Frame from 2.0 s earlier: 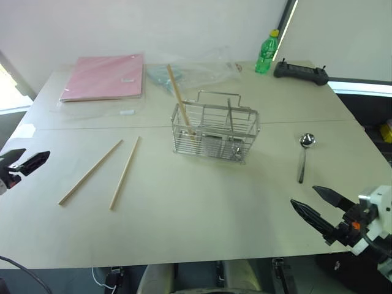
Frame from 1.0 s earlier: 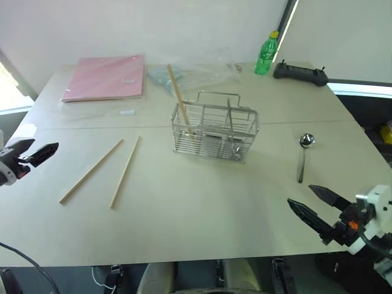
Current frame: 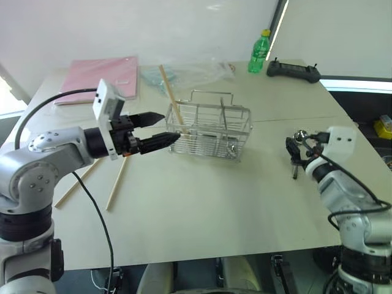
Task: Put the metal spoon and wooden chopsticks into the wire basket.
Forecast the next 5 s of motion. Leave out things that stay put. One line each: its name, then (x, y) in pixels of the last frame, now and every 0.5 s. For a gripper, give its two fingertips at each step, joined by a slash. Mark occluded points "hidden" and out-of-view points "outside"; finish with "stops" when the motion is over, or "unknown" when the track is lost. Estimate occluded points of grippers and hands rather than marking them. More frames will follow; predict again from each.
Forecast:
metal spoon: (301, 154) (301, 154) (301, 154) (301, 154) (300, 153) (298, 153) (324, 98) (245, 47) (238, 85) (241, 117) (238, 124)
left gripper: (165, 116)/(181, 135) (173, 105)/(189, 126) (179, 119)/(191, 145) (182, 114)/(193, 142) (182, 106)/(195, 135) (182, 99)/(196, 128) (176, 102)/(189, 130) (170, 95)/(185, 123) (169, 92)/(185, 119) (168, 85)/(184, 112) (160, 89)/(176, 114)
right gripper: (287, 138)/(312, 140) (290, 142)/(312, 143) (289, 144)/(312, 145) (285, 143)/(310, 145) (286, 149)/(306, 150) (296, 154)/(301, 154) (322, 96)/(327, 96) (241, 54)/(247, 53) (233, 84)/(241, 83) (241, 78)/(269, 79) (254, 68)/(284, 61)

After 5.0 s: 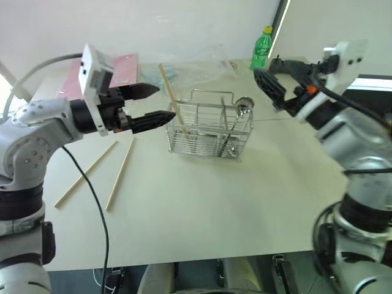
wooden chopstick: (89, 173) (89, 173) (89, 173) (88, 171) (88, 167) (105, 75) (163, 38) (185, 79) (198, 105) (200, 109) (200, 109)
left gripper: (160, 89)/(176, 114) (115, 104)/(133, 121) (109, 126)/(125, 140) (109, 136)/(122, 146) (115, 140)/(119, 143) (97, 29)/(100, 31) (155, 0)/(160, 0) (182, 0)/(199, 0) (133, 0)/(153, 0) (106, 88)/(126, 97) (129, 130)/(142, 139)
right gripper: (254, 68)/(284, 61) (257, 148)/(274, 118) (247, 166)/(266, 138) (243, 176)/(264, 148) (244, 178)/(264, 149) (246, 178)/(265, 149) (247, 181)/(265, 154) (249, 178)/(268, 152) (250, 180)/(269, 155) (246, 195)/(263, 166) (244, 196)/(261, 168)

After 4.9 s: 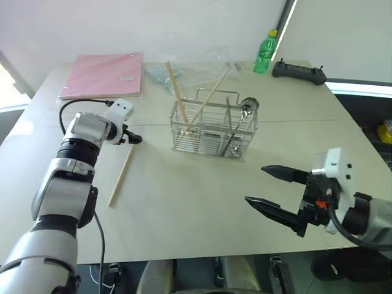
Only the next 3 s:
wooden chopstick: (123, 172) (123, 172) (117, 143) (129, 11) (178, 57) (194, 90) (201, 96)
left gripper: (127, 129)/(142, 140) (136, 135)/(140, 138) (129, 111)/(132, 114) (105, 0)/(110, 0) (176, 0)/(181, 0) (183, 6)/(205, 16) (145, 76)/(154, 104)
right gripper: (244, 197)/(261, 168) (242, 194)/(259, 165) (242, 192)/(259, 163) (243, 190)/(260, 162) (244, 188)/(261, 161) (245, 186)/(262, 159) (250, 183)/(267, 158)

